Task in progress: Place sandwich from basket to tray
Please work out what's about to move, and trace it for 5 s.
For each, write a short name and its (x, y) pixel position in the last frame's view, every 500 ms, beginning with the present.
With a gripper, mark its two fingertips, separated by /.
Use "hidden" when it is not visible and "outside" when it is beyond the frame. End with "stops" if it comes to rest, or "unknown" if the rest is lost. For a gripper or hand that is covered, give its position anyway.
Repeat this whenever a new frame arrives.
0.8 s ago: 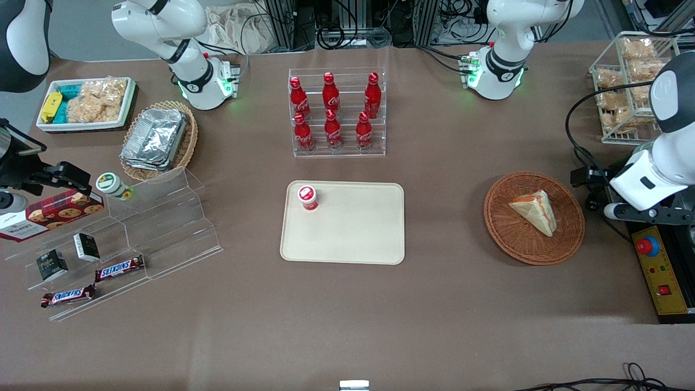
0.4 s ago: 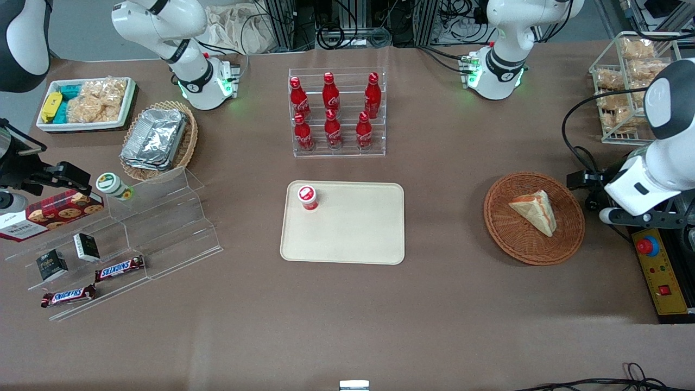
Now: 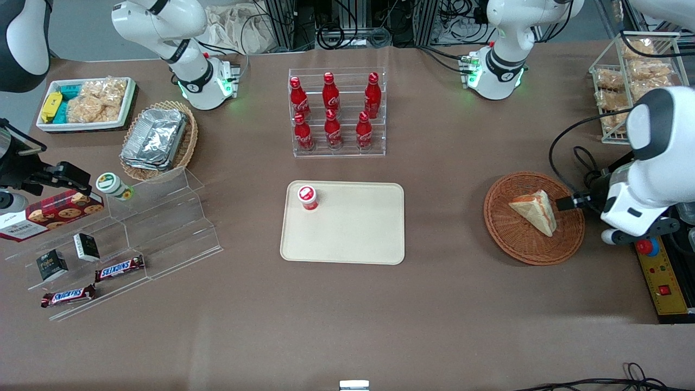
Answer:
triangular sandwich: (534, 211) (534, 211) (534, 211) (534, 211) (535, 215) (545, 227) hidden hidden hidden hidden (379, 226)
gripper: (560, 208)/(596, 199) (536, 216)/(561, 199) (542, 214)/(562, 194) (530, 226)/(544, 203) (539, 230)/(545, 216) (563, 232)/(566, 226) (491, 244)/(496, 241) (388, 226)/(394, 225) (378, 222)/(383, 222) (374, 235)/(394, 232) (410, 236)/(443, 228)

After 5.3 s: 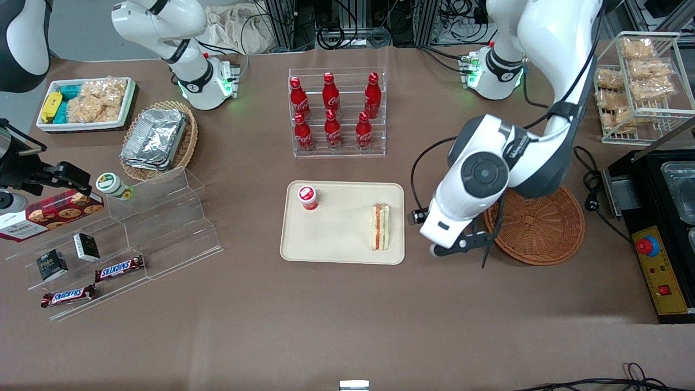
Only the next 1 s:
gripper: (419, 226)/(453, 218) (457, 188)/(494, 182) (517, 177)/(558, 174)

